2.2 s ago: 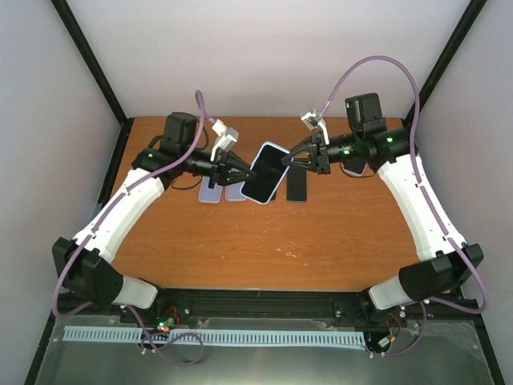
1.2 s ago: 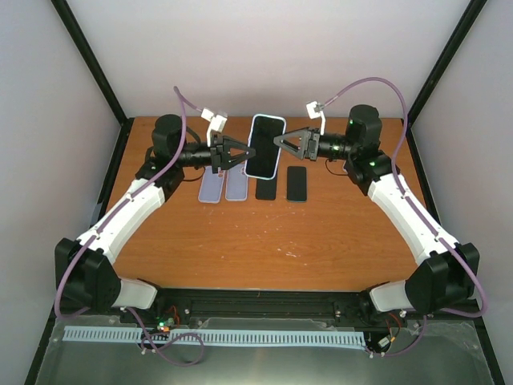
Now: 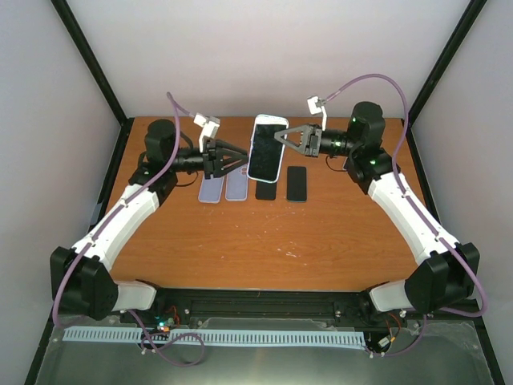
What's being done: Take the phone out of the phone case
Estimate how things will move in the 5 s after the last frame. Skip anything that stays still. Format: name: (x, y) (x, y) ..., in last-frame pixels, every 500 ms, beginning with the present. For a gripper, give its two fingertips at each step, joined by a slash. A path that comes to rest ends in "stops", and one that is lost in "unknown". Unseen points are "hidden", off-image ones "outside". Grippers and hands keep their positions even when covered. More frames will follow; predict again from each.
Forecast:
black-screened phone: (268, 148) (270, 148) (271, 148) (272, 146) (274, 145) (273, 144) (268, 150) (262, 158) (258, 161) (253, 161) (248, 154)
light blue phone case: (268, 148) (270, 148) (271, 148) (272, 146) (274, 145) (273, 144) (268, 150) (262, 158) (259, 161) (254, 161) (248, 154)
robot's left gripper: (247, 154)/(248, 160) (245, 167)/(244, 175) (251, 172)/(250, 179) (251, 171)/(251, 174) (251, 169)/(251, 171) (251, 166)/(251, 168) (251, 164)/(251, 168) (252, 165)/(252, 170) (252, 163)/(251, 169) (249, 163)/(249, 164) (243, 157)/(243, 158)
robot's right gripper: (276, 135)/(276, 135) (279, 133)/(279, 133) (279, 134)/(279, 133) (281, 133)/(281, 133) (282, 132)/(282, 132) (282, 132)/(282, 131) (273, 141)/(273, 140) (269, 150)/(270, 149) (264, 156)/(264, 155) (259, 151)/(259, 150) (265, 145)/(266, 140)

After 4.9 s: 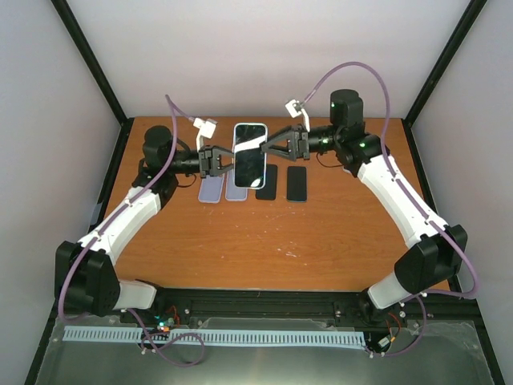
black-screened phone: (250, 156) (237, 145) (229, 147) (229, 150) (229, 151) (227, 151) (227, 151) (227, 150) (229, 152) (232, 153) (240, 147)
light blue phone case: (250, 156) (237, 145) (229, 150) (228, 153) (228, 155) (226, 154) (226, 154) (225, 154) (227, 156) stops
robot's left gripper: (244, 158)/(244, 159) (231, 151)/(232, 150) (225, 155)/(225, 153) (225, 157)/(225, 155) (225, 159)/(225, 157) (224, 158)/(224, 156) (224, 159)/(225, 156) (225, 159)/(225, 157) (226, 159)/(226, 157) (226, 162)/(227, 160) (225, 166)/(226, 164)
robot's right gripper: (263, 148)/(263, 144) (271, 139)/(280, 128) (253, 159)/(266, 139) (234, 173)/(246, 149) (229, 173)/(238, 152) (226, 171)/(235, 150) (227, 166)/(234, 147) (231, 162)/(236, 146) (233, 158)/(234, 156) (237, 160)/(238, 157) (242, 157)/(242, 155)

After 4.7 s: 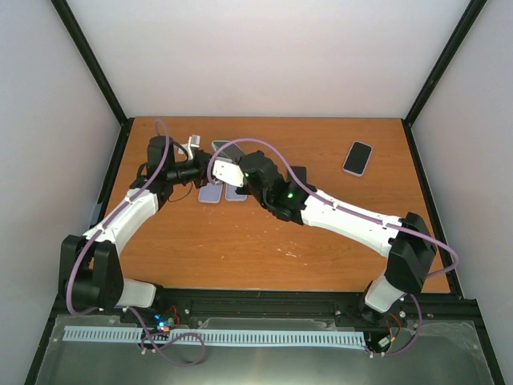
black-screened phone: (233, 154) (245, 141) (261, 136) (278, 137) (295, 138) (298, 139) stops
light blue phone case: (229, 160) (223, 158) (218, 156) (214, 153) (196, 155) (182, 168) (182, 179) (183, 183) (184, 183) (187, 182) (189, 182)
robot's left gripper: (227, 164)/(228, 162) (218, 164)/(219, 162) (213, 159)/(215, 158) (209, 158)/(211, 158) (187, 159)/(189, 160) (173, 171)/(175, 171) (176, 183)/(178, 182) (178, 188)/(179, 187) (179, 188)/(181, 187) (182, 187)/(184, 186) (182, 185)/(189, 183)
robot's right gripper: (239, 160)/(240, 157) (254, 145)/(255, 143) (269, 146)/(270, 144) (287, 147)/(289, 145) (306, 149)/(308, 147) (307, 151)/(308, 149) stops

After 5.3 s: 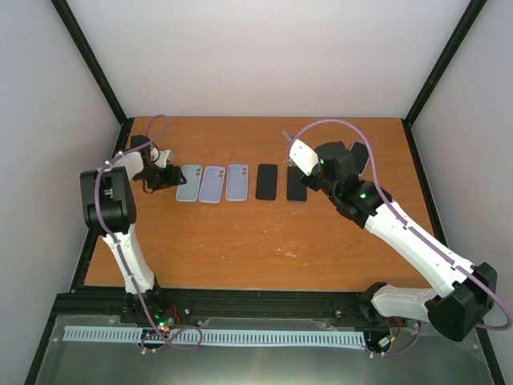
black-screened phone: (297, 143) (296, 138) (296, 124) (281, 119) (253, 124) (225, 128) (216, 131) (212, 132) stops
robot's left gripper: (170, 186)/(186, 182) (162, 169)/(185, 165) (154, 123)/(178, 124) (154, 99)/(174, 101) (168, 109)/(174, 102) (187, 123)/(188, 115) (191, 128)/(191, 120) (194, 128)/(193, 123) (194, 126)/(193, 124) (195, 125)/(195, 124) (197, 122)/(197, 122)
robot's right gripper: (306, 154)/(307, 152) (306, 151)/(307, 149) (303, 131)/(305, 129) (294, 115)/(295, 113) (268, 124)/(268, 122) (233, 142)/(233, 141) (225, 144)/(224, 143) (220, 146)/(220, 145) (218, 148)/(217, 146) (235, 155)/(234, 142) (263, 156)/(270, 128)

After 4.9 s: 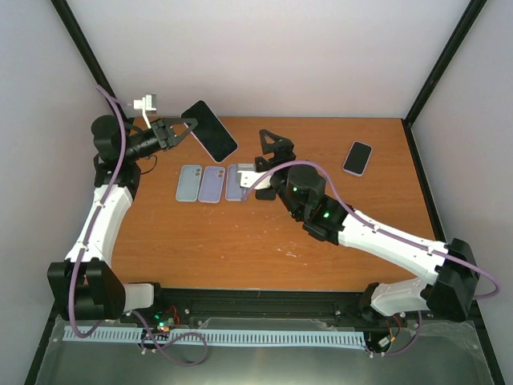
black-screened phone: (210, 132) (219, 144) (235, 159) (245, 163) (250, 163) (254, 162) (278, 161) (311, 167) (325, 170) (325, 174) (322, 178)
robot's left gripper: (196, 122)/(196, 121) (203, 132)/(203, 132) (227, 147)/(227, 149) (237, 151)/(237, 152) (242, 150)/(242, 151) (243, 148)/(243, 150) (242, 134)/(244, 148) stops
robot's right gripper: (258, 156)/(263, 130) (273, 164)/(287, 131) (267, 174)/(281, 146) (260, 172)/(268, 159) (255, 167)/(259, 162) (260, 164)/(261, 163) (283, 161)/(284, 161) (317, 167)/(319, 167) (332, 169)/(333, 169) (328, 174)/(329, 175) (326, 178)/(327, 179)

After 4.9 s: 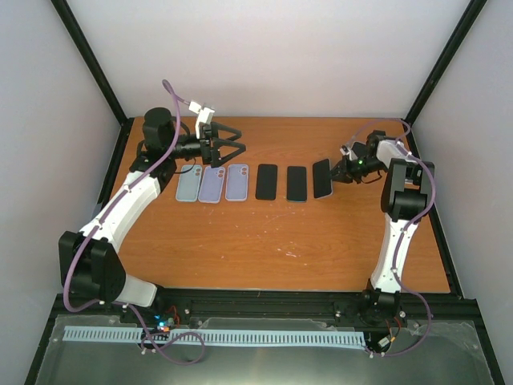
robot's right gripper: (326, 178)/(327, 179) (327, 180)/(330, 182) (325, 179)/(334, 186) (327, 174)/(345, 183) (346, 156)/(371, 163) (350, 152)/(376, 159) (348, 154)/(373, 161) stops

